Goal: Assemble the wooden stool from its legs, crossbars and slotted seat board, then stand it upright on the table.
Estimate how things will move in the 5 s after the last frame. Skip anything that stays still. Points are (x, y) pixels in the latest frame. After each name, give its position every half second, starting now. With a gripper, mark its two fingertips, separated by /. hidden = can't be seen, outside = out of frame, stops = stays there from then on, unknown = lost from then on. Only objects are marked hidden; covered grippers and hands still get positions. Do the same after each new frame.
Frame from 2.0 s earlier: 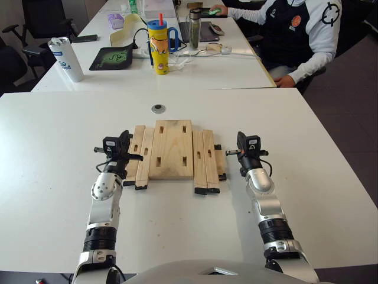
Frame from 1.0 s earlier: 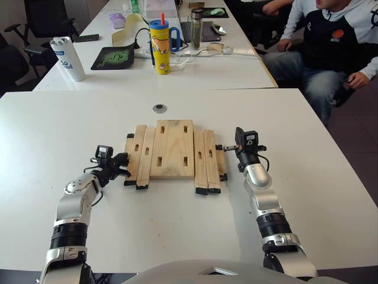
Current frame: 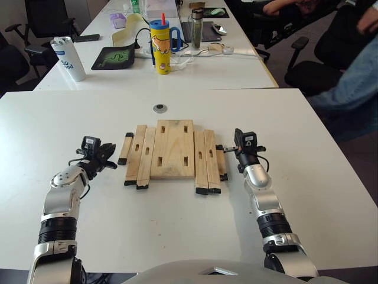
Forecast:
short wooden crossbar: (125, 149) (126, 149) (143, 139) (160, 128) (176, 121) (186, 125) (189, 127) (202, 137) (214, 145) stops
left gripper: (111, 144)/(115, 145) (118, 153)/(127, 157) (133, 145)/(141, 149) (147, 136)/(156, 142) (162, 130)/(170, 136) (172, 132)/(180, 139) (168, 133)/(175, 139) (146, 130)/(150, 132) (127, 128)/(130, 127) (127, 127)/(130, 127) (130, 127)/(133, 126)
right gripper: (236, 129)/(238, 129) (236, 128)/(238, 128) (221, 121)/(223, 122) (207, 113)/(209, 116) (194, 107)/(196, 111) (190, 109)/(193, 115) (195, 112)/(198, 118) (208, 122)/(211, 129) (220, 131)/(223, 137) (226, 131)/(228, 137) (225, 131)/(227, 136)

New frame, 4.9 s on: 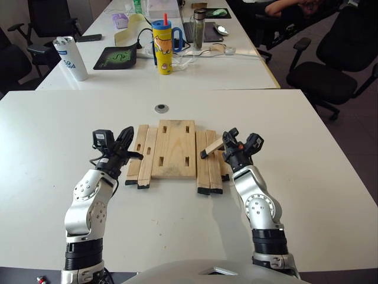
short wooden crossbar: (216, 144) hidden hidden hidden (225, 137) (223, 136) (223, 137) (223, 137) stops
slotted wooden leg: (203, 162) (211, 158) (218, 154) (222, 155) stops
slotted wooden leg: (214, 162) hidden hidden hidden hidden (236, 159) stops
short wooden crossbar: (223, 163) hidden hidden hidden hidden (245, 159) hidden hidden hidden (245, 159) (247, 158)
left gripper: (130, 127)/(133, 127) (132, 125)/(135, 124) (133, 123)/(136, 122) (133, 123)/(136, 122) (132, 122)/(135, 122) (131, 121)/(134, 121) (131, 118)/(133, 118) (129, 117)/(132, 117) (127, 117)/(130, 116) stops
right gripper: (224, 132)/(227, 138) (226, 125)/(228, 127) (227, 119)/(230, 118) (227, 121)/(230, 120) (229, 120)/(238, 120) outside (211, 98)/(214, 98) (211, 110)/(214, 109) (214, 129)/(217, 128) (218, 148)/(221, 147) (216, 151)/(223, 150)

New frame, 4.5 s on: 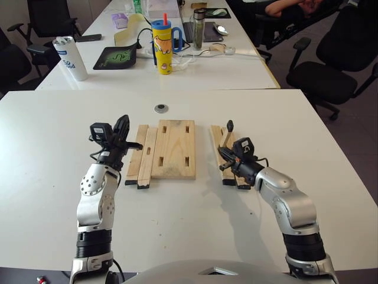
short wooden crossbar: (226, 136) (226, 136) (225, 136) (224, 134) (219, 125) (211, 112) (199, 118) (191, 127) (187, 130) (181, 126) (165, 122)
slotted wooden leg: (222, 155) (222, 155) (221, 154) (220, 152) (214, 140) (201, 123) (186, 127) (176, 133) (172, 135) (169, 136) (155, 136)
left gripper: (125, 116)/(128, 115) (125, 115)/(128, 114) (125, 113)/(128, 113) (126, 113)/(129, 112) (133, 115)/(136, 115) (157, 121)/(162, 120) (159, 116)/(166, 110) (158, 113)/(166, 105) (155, 115)/(162, 107) (151, 116)/(158, 109) (135, 117)/(141, 110)
right gripper: (218, 148)/(221, 147) (216, 151)/(223, 150) (215, 155)/(226, 153) (213, 156)/(227, 153) (210, 146)/(224, 142) (199, 134)/(214, 128) (188, 140)/(201, 130) (180, 148)/(191, 136) (177, 151)/(187, 138) (176, 149)/(186, 136) (179, 146)/(190, 132)

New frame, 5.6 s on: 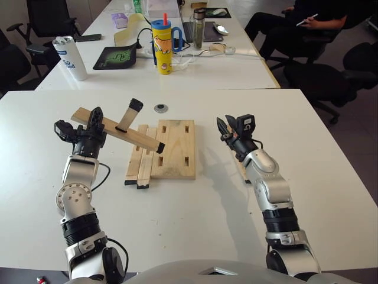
short wooden crossbar: (129, 115) (126, 109) (139, 129) (146, 134) (151, 135) (172, 144) (167, 144) stops
slotted wooden leg: (118, 130) (113, 123) (122, 140) (126, 143) (123, 140) (143, 138) (138, 135) (135, 134) stops
left gripper: (94, 113)/(99, 107) (89, 107)/(93, 100) (100, 122)/(104, 116) (106, 125)/(110, 118) (107, 119)/(113, 114) (133, 118)/(144, 114) (129, 118)/(141, 114) (106, 72)/(124, 70) (77, 112)/(89, 109) (118, 160)/(128, 163) (122, 162)/(132, 167)
right gripper: (217, 117)/(226, 115) (217, 122)/(220, 122) (219, 124)/(221, 124) (219, 124)/(222, 124) (220, 124)/(223, 124) (220, 124)/(222, 123) (220, 122)/(222, 122) (219, 123)/(221, 122) (222, 120)/(224, 119) (224, 118)/(227, 117) (227, 116)/(229, 115)

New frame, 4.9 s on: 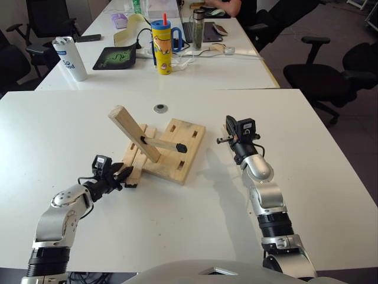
slotted wooden leg: (131, 153) (130, 152) (130, 151) (129, 151) (126, 138) (114, 78) (171, 28) (191, 21) (199, 30) (206, 42) (216, 53)
left gripper: (123, 163)/(133, 167) (119, 160)/(129, 165) (117, 160)/(129, 165) (116, 160)/(128, 164) (112, 150)/(125, 154) (97, 99)/(114, 103) (140, 46)/(160, 61) (154, 41)/(172, 60) (159, 50)/(175, 69) (165, 59)/(178, 79) (170, 66)/(181, 87)
right gripper: (227, 116)/(229, 115) (227, 117)/(229, 116) (227, 116)/(229, 116) (227, 116)/(229, 115) (228, 110)/(231, 109) (235, 82)/(238, 81) (226, 23)/(227, 37) (222, 10)/(220, 29) (227, 9)/(226, 28) (235, 8)/(236, 26) (243, 11)/(246, 28)

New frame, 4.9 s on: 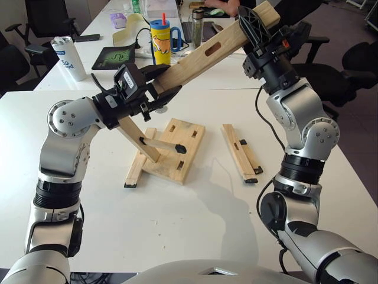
short wooden crossbar: (163, 145) (163, 145) (164, 145) (173, 146) (200, 140) (211, 131) (208, 128) (207, 128) (211, 126) (216, 124) (214, 122)
slotted wooden seat board: (175, 151) (175, 151) (175, 151) (179, 150) (192, 147) (199, 141) (198, 138) (198, 138) (201, 136) stops
slotted wooden leg: (133, 135) (133, 135) (134, 135) (143, 136) (171, 135) (184, 129) (180, 125) (179, 127) (183, 126) (188, 125) (187, 124)
slotted wooden leg: (213, 51) (227, 60) (234, 70) (231, 69) (235, 68) (249, 82) (253, 99) (250, 112) (248, 116) (245, 112) (242, 112)
left gripper: (170, 66)/(181, 87) outside (28, 23)/(66, 22) (118, 118)/(140, 124) (172, 147)/(189, 158) (181, 134)/(199, 147) (178, 131)/(196, 144) (177, 132)/(195, 144) (179, 133)/(195, 145) (181, 131)/(196, 145) (180, 128)/(196, 138)
right gripper: (240, 7)/(243, 25) (253, 27)/(256, 40) (256, 42)/(259, 52) (253, 40)/(256, 50) (256, 39)/(259, 49) (263, 55)/(268, 63) (263, 74)/(269, 81) (260, 88)/(266, 96) (255, 93)/(263, 100) (247, 89)/(257, 96) (241, 90)/(251, 95)

